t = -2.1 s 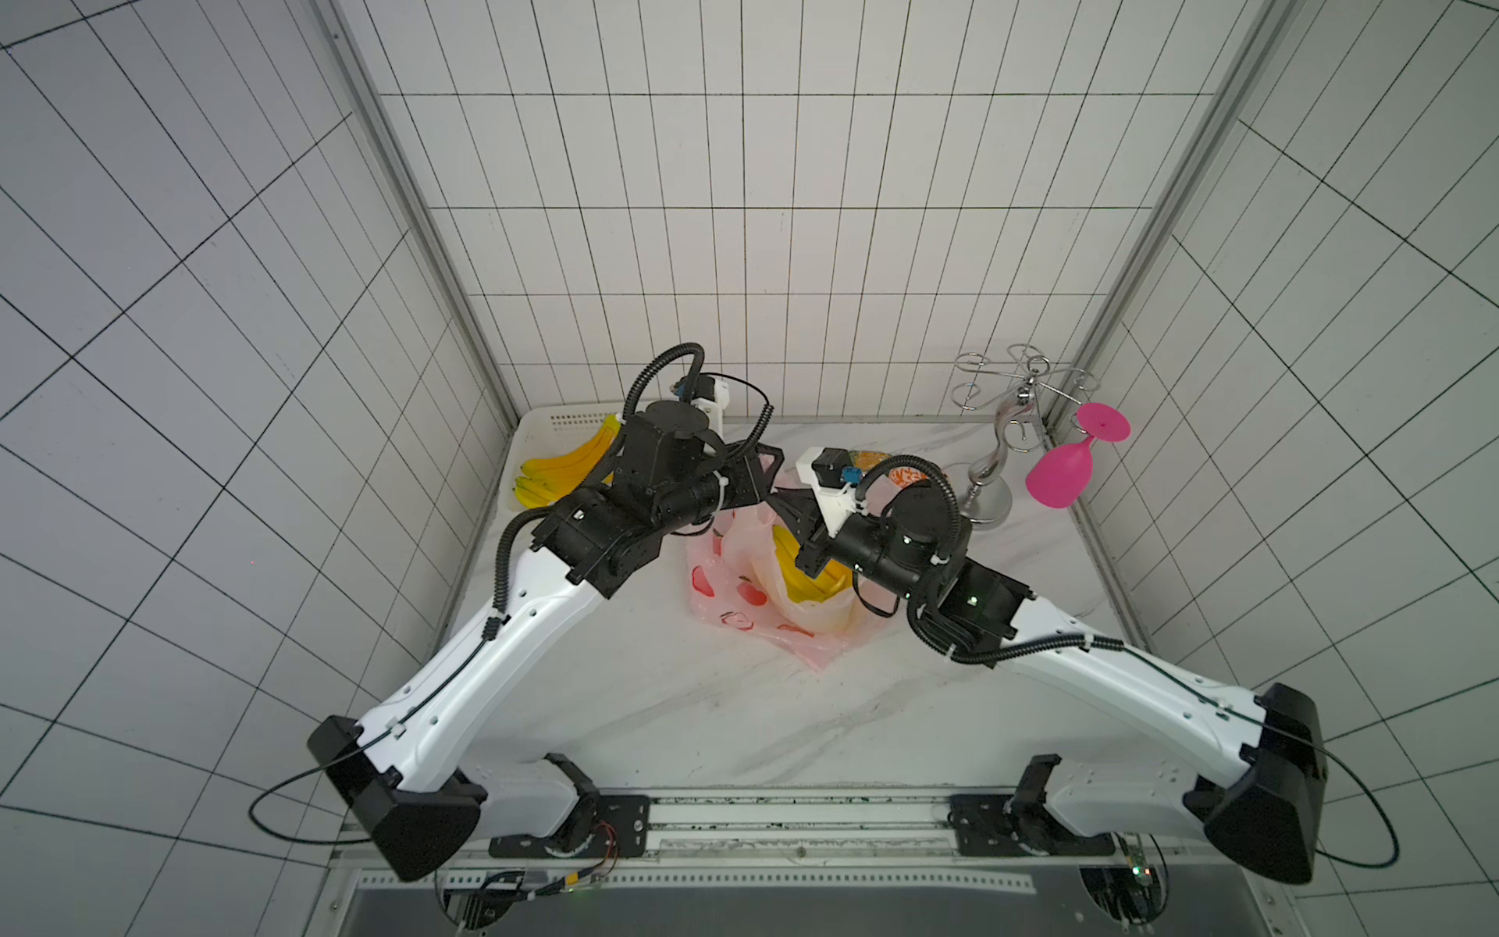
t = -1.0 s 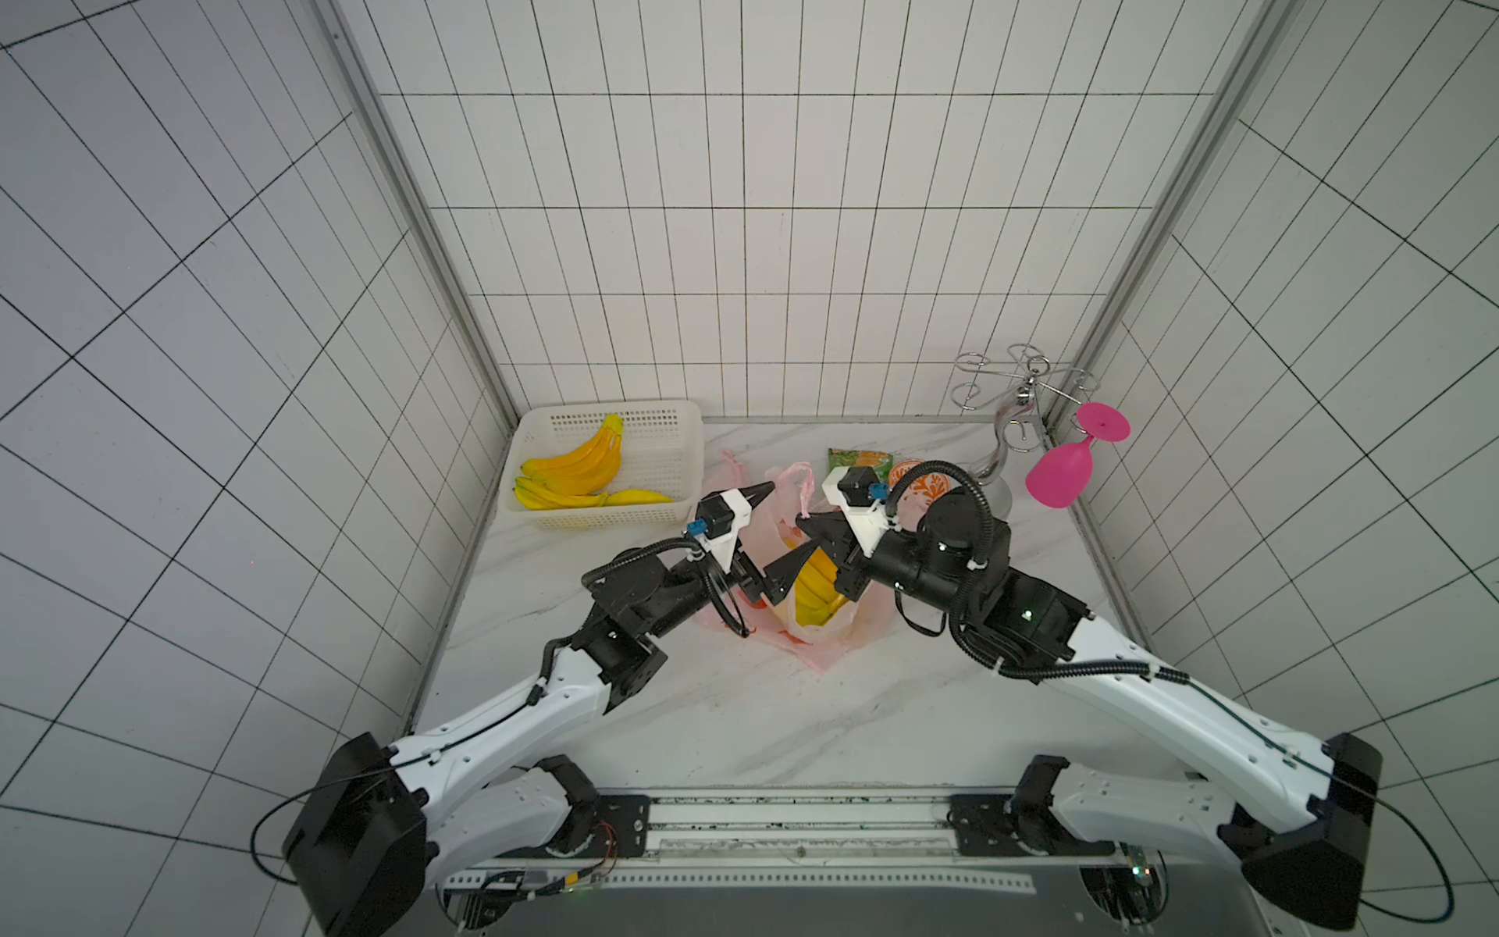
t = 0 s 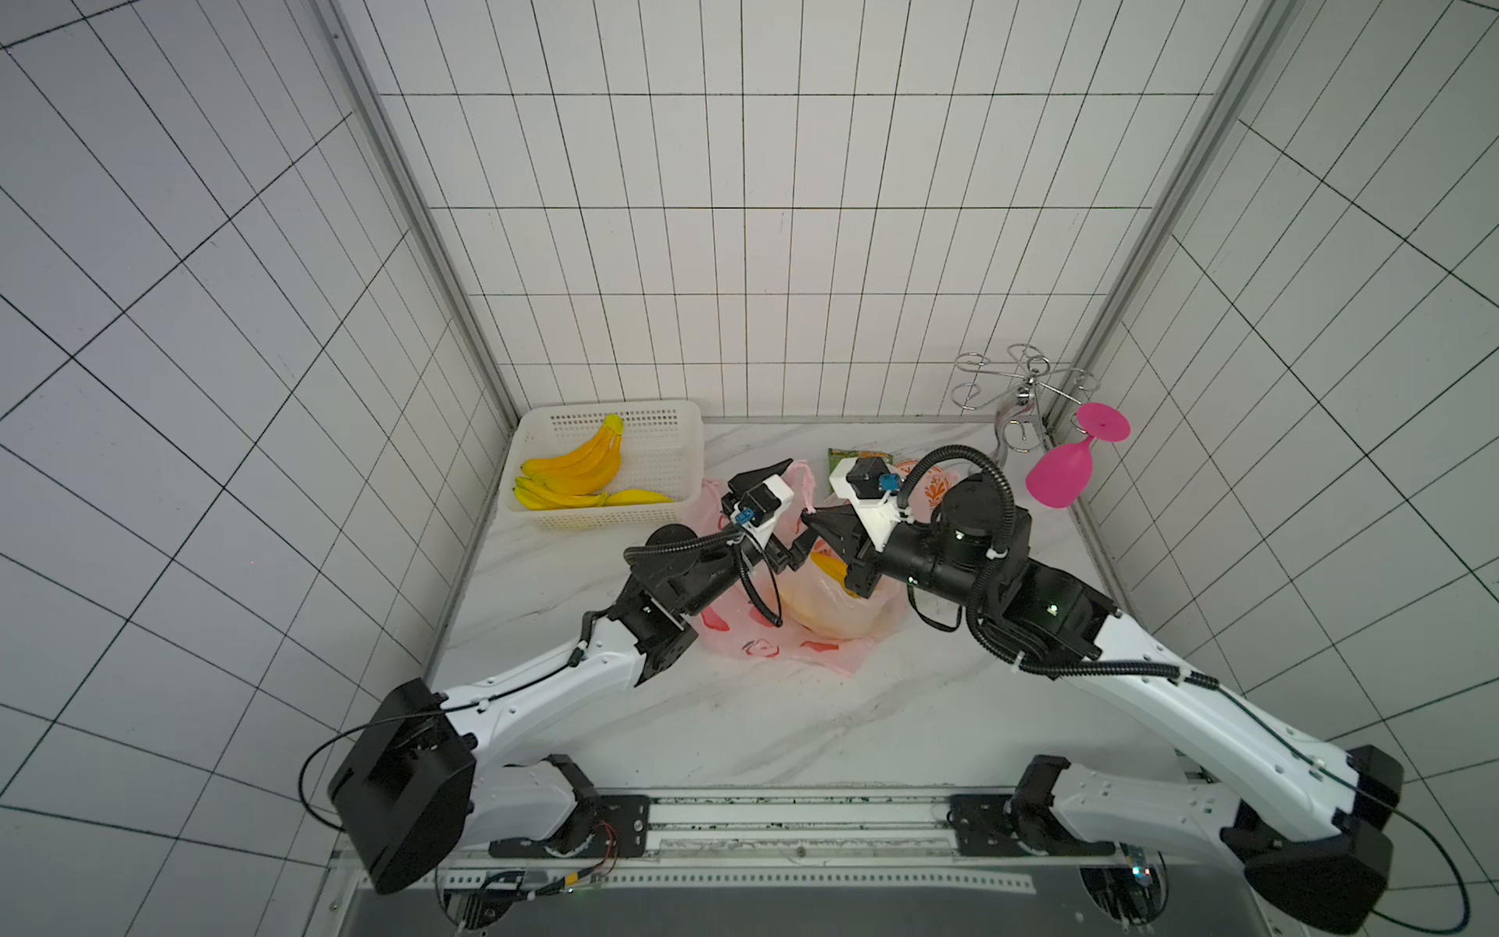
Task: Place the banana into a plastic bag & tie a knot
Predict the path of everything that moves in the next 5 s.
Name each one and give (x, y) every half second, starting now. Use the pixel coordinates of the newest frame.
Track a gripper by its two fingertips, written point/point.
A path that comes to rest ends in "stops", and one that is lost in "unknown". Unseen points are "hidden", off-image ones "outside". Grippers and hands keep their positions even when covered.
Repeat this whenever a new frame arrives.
left gripper: (792, 461)/(820, 529) (815, 499)/(828, 521) (819, 499)/(826, 508) (810, 489)/(817, 495) (801, 478)/(808, 483) (801, 478)/(808, 483) (801, 478)/(808, 483) (801, 478)/(808, 483) (806, 466)/(813, 471) (806, 429)/(813, 433) (843, 494)/(848, 500)
right gripper: (801, 513)/(803, 520) (810, 496)/(812, 503) (833, 485)/(836, 492) (885, 485)/(887, 492) (937, 485)/(939, 492) (944, 488)/(946, 497) (951, 492)/(953, 501) (956, 494)/(958, 504) (951, 499)/(953, 506) (918, 464)/(921, 471) (883, 491)/(885, 498)

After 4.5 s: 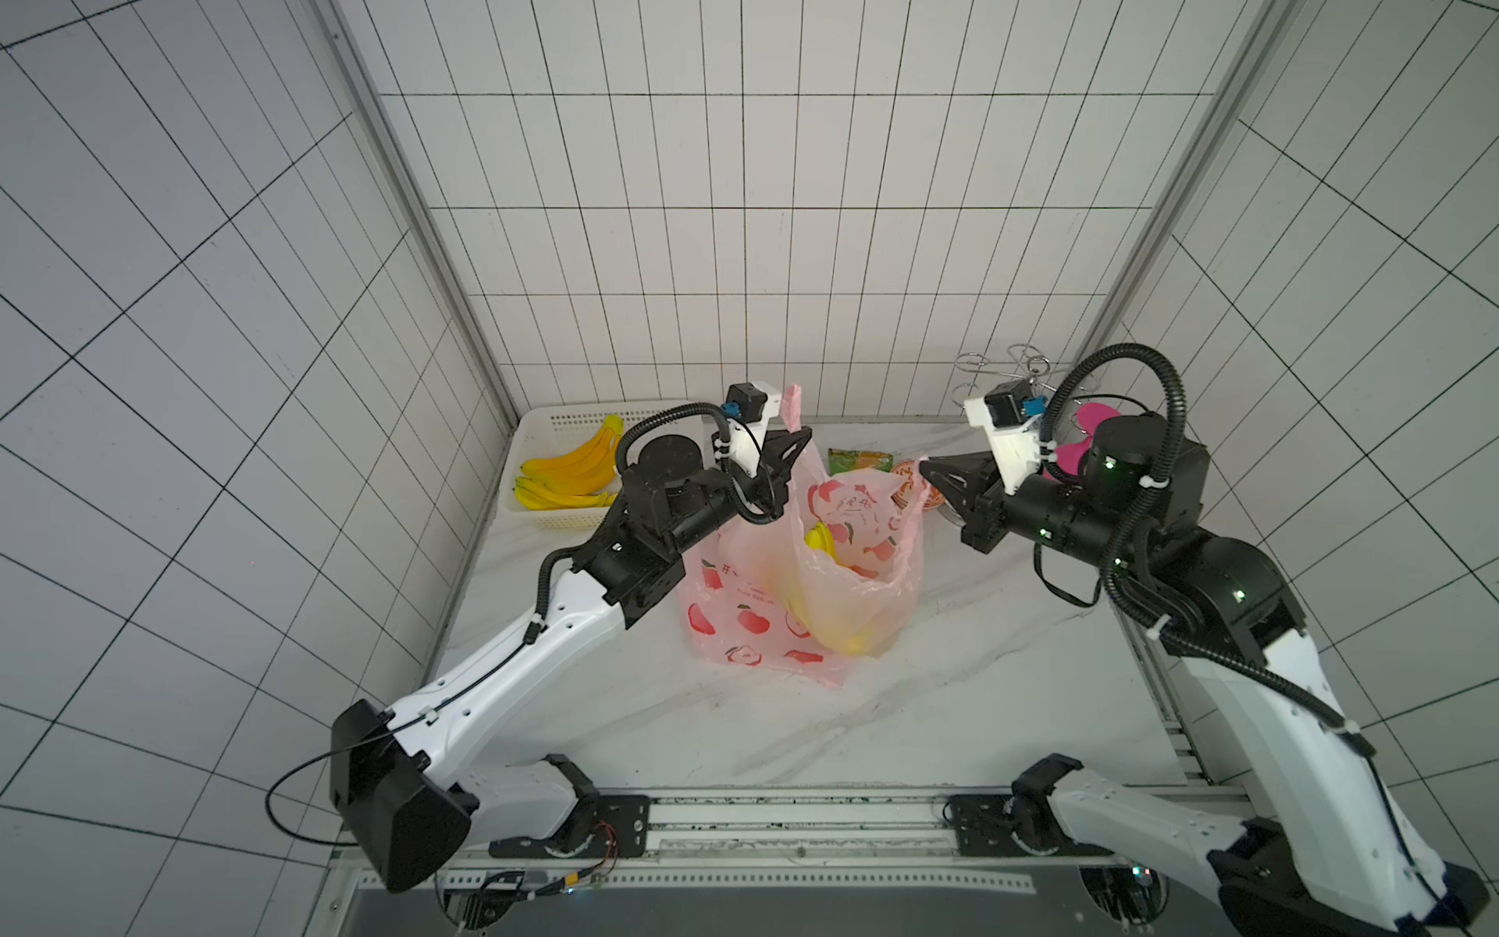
pink plastic bag: (810, 562) (802, 586) (799, 595) stops
yellow banana bunch: (843, 595) (837, 615) (832, 623) stops
left gripper: (806, 429)/(813, 433) (843, 494)/(848, 500) (852, 527)/(860, 538) (845, 513)/(850, 521) (851, 535)/(859, 545) (846, 540)/(864, 567) (836, 530)/(863, 573) (837, 518)/(867, 566) (848, 545)/(873, 585) stops
right gripper: (918, 464)/(921, 471) (883, 491)/(885, 498) (865, 505)/(868, 512) (877, 521)/(880, 528) (849, 521)/(851, 528) (855, 528)/(857, 535) (868, 530)/(870, 537) (861, 535)/(863, 542) (848, 536)/(850, 543) stops

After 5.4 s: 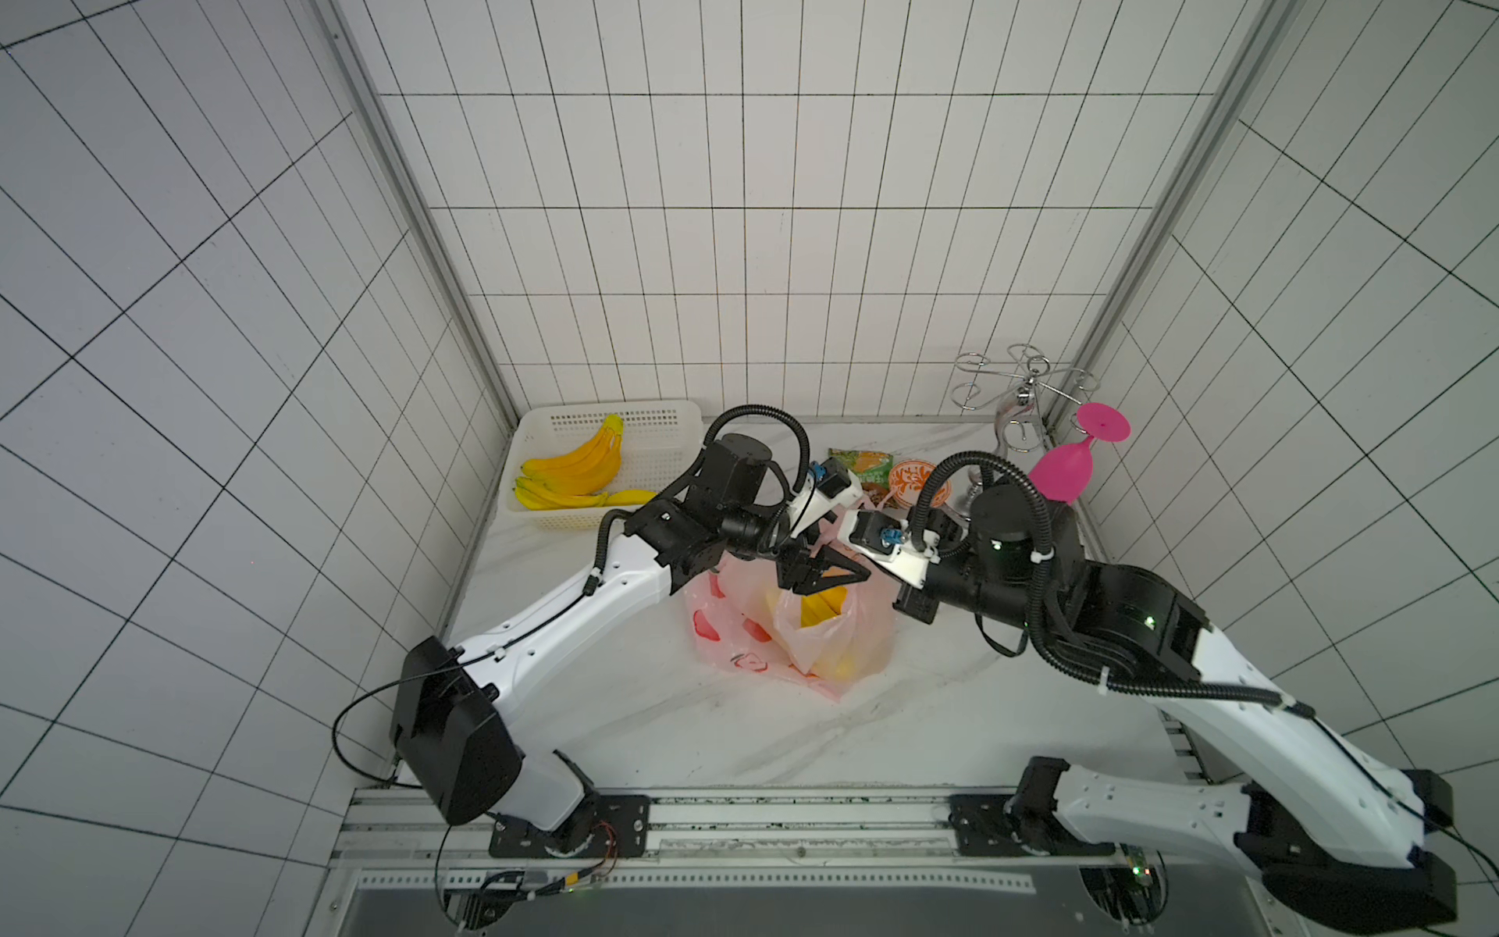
left gripper: (850, 541)/(871, 574) (860, 555)/(875, 574) (860, 548)/(874, 563) (865, 548)/(876, 558) (867, 549)/(876, 558) (867, 550)/(876, 560) (864, 553)/(874, 565) (860, 525)/(869, 541) (846, 522)/(852, 536) stops
right gripper: (846, 539)/(848, 546) (828, 543)/(830, 550) (841, 543)/(844, 550) (891, 512)/(893, 519) (879, 515)/(881, 523) (876, 513)/(876, 525) (869, 504)/(871, 522) (892, 518)/(892, 527) (869, 543)/(869, 553) (877, 541)/(879, 551) (877, 535)/(878, 545)

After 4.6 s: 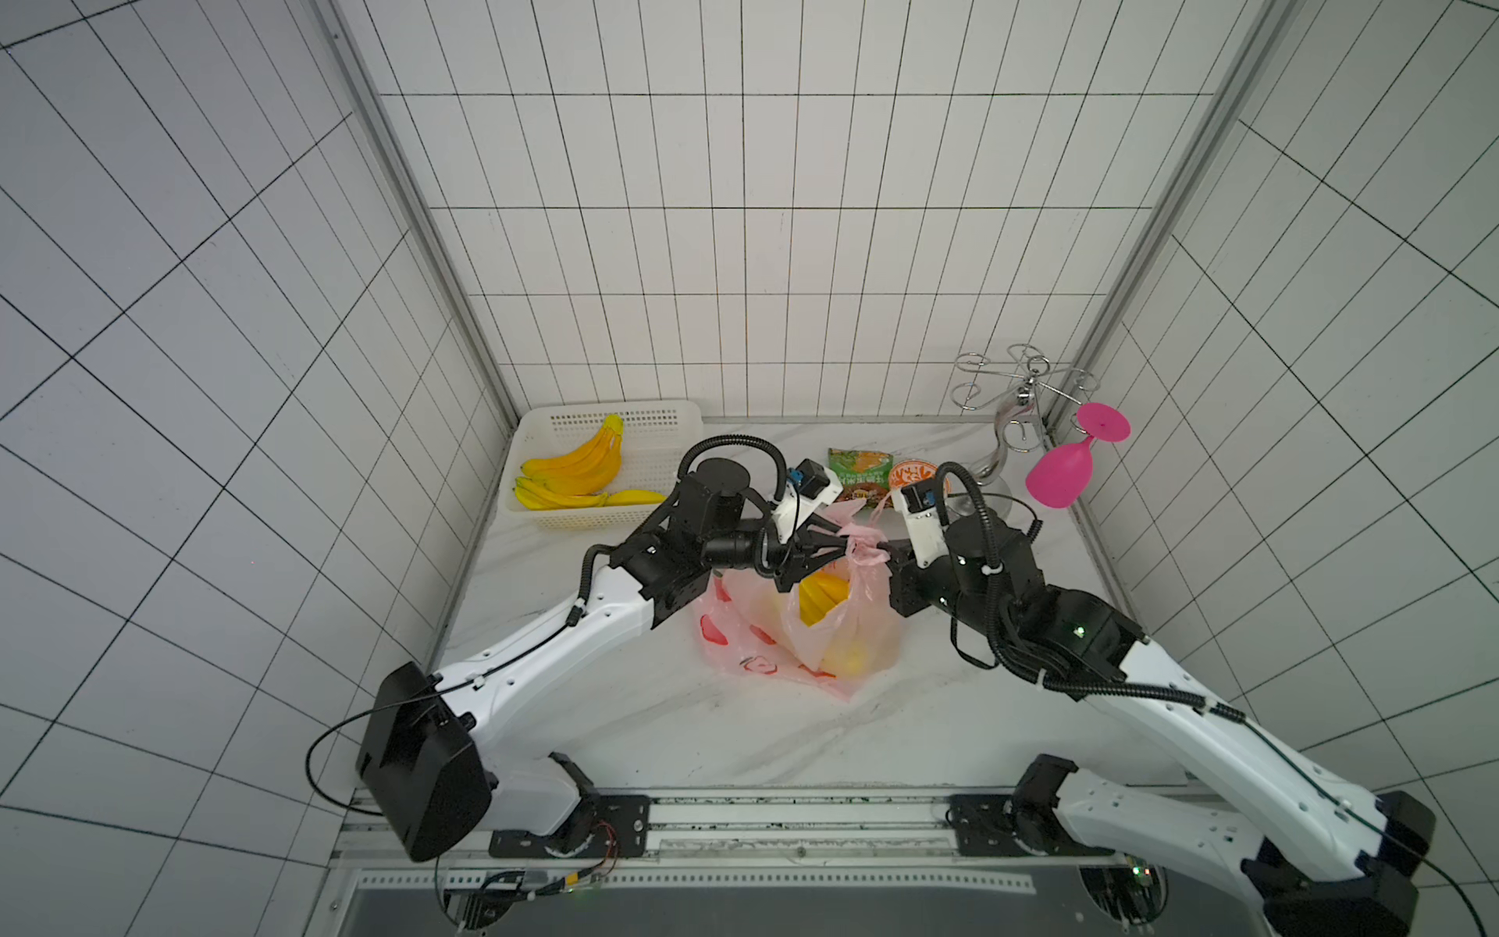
left gripper: (841, 527)/(850, 543) (837, 520)/(843, 532) (836, 518)/(841, 528) (833, 520)/(840, 531) (828, 520)/(835, 530) (812, 516)/(826, 533) (799, 513)/(834, 548) (817, 501)/(841, 525) (822, 508)/(829, 518) (818, 511)/(823, 520) (803, 521)/(808, 528)
right gripper: (878, 541)/(881, 550) (877, 534)/(877, 544) (861, 543)/(861, 553) (828, 557)/(828, 567) (823, 553)/(821, 565) (843, 536)/(842, 546) (843, 541)/(846, 550) (841, 543)/(841, 553) (824, 565)/(824, 572) (807, 561)/(806, 568) (808, 540)/(805, 549)

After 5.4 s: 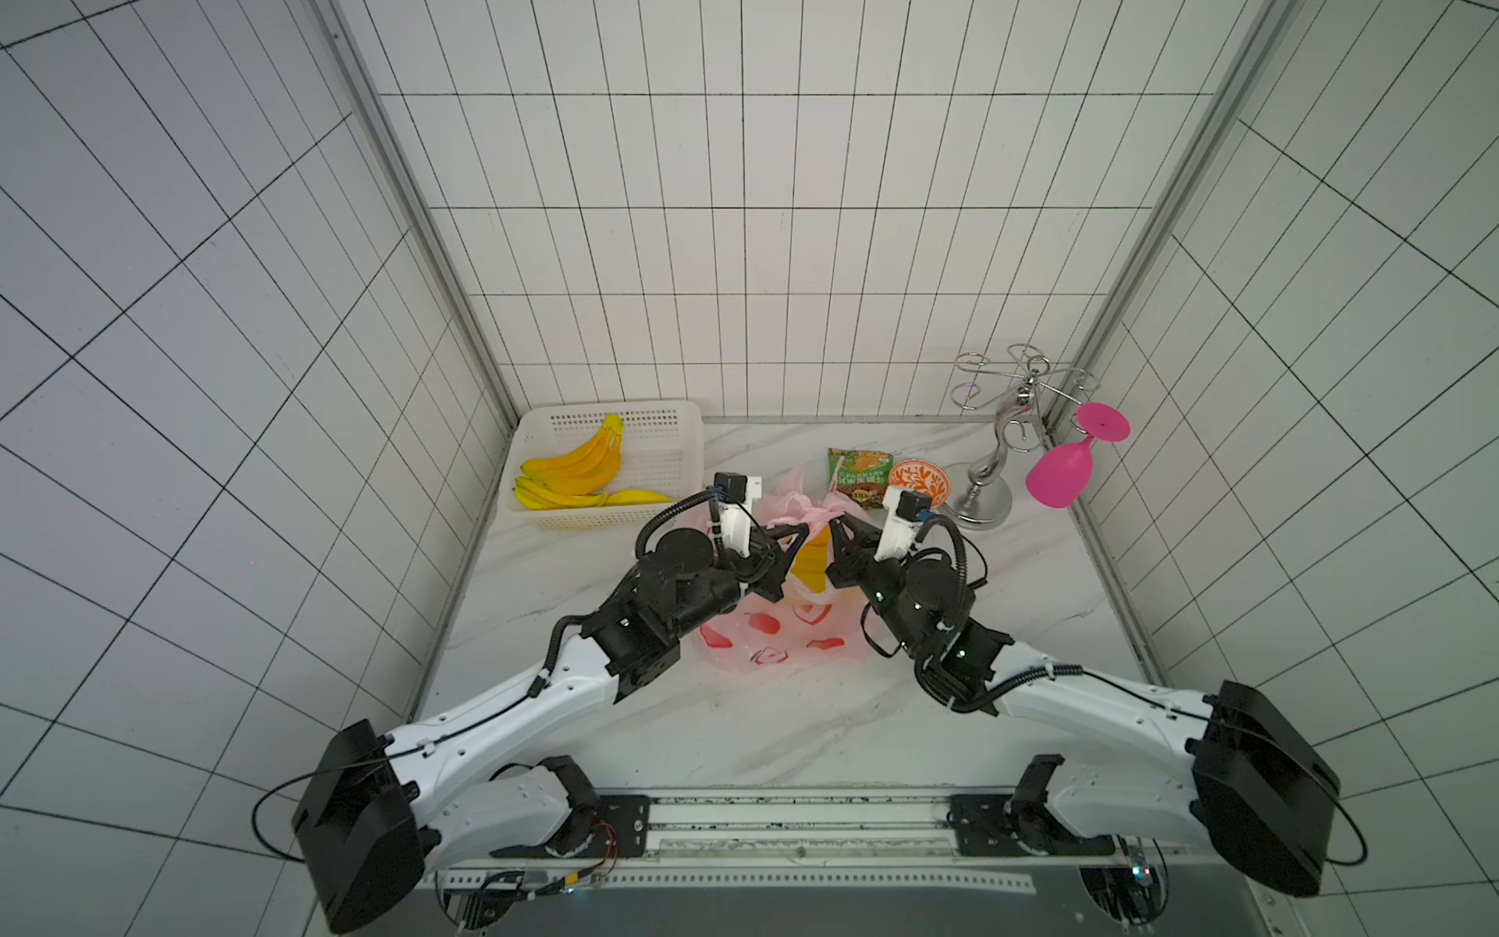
pink plastic bag: (782, 588) (785, 600) (782, 600) (780, 602) (771, 610) stops
yellow banana bunch: (813, 576) (817, 581) (817, 586) (814, 588) (807, 601) stops
left gripper: (803, 522)/(808, 529) (813, 515)/(817, 522) (822, 506)/(827, 515) (822, 520)/(825, 533) (826, 524)/(828, 538) (819, 551)/(825, 563) (760, 489)/(773, 496) (760, 494)/(774, 503) (791, 531)/(794, 548) (806, 546)/(796, 568) (801, 548)/(795, 561)
right gripper: (834, 518)/(829, 525) (850, 515)/(846, 522) (824, 553)/(822, 560) (822, 535)/(818, 544) (826, 532)/(819, 543) (829, 528)/(822, 543) (828, 527)/(819, 543) (828, 527)/(820, 545) (832, 532)/(825, 553) (836, 540)/(829, 564) (833, 541)/(826, 578)

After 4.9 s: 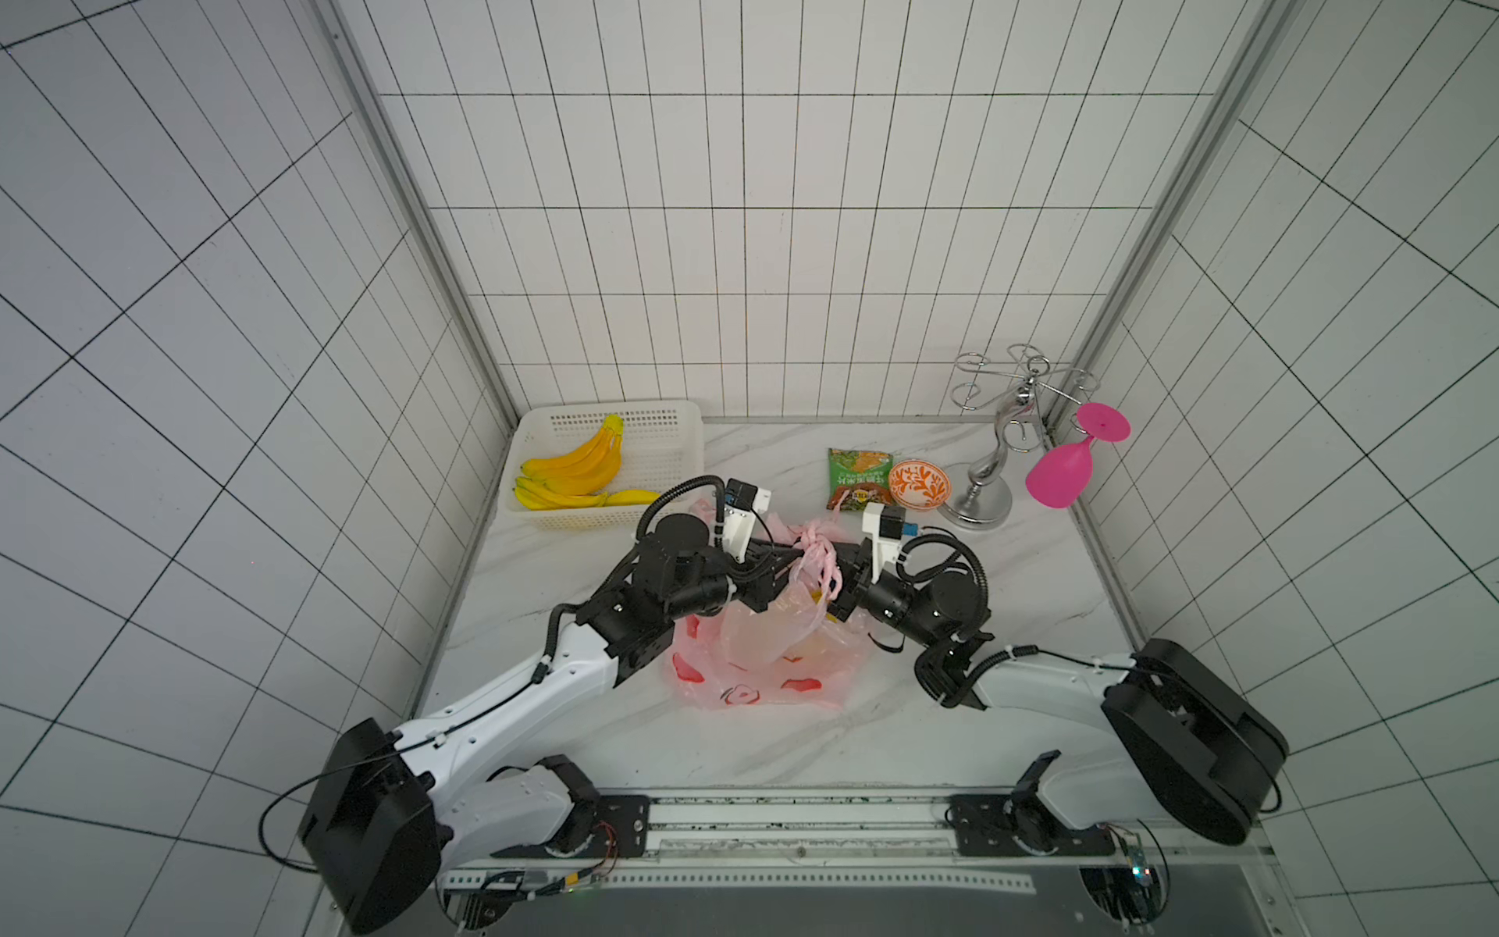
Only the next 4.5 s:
left gripper: (803, 548)/(796, 562) (794, 546)/(789, 558) (785, 539)/(782, 550) (778, 534)/(776, 543) (783, 535)/(780, 545) (789, 539)/(787, 549) (795, 545)/(793, 554) (785, 538)/(783, 548) (750, 518)/(747, 525) (708, 542)/(707, 549)
right gripper: (834, 541)/(827, 576) (831, 539)/(822, 586) (833, 550)/(819, 583) (832, 561)/(816, 584) (830, 563)/(814, 589) (829, 564)/(814, 589) (830, 568)/(818, 589) (848, 569)/(844, 579) (865, 546)/(863, 553) (884, 554)/(883, 561)

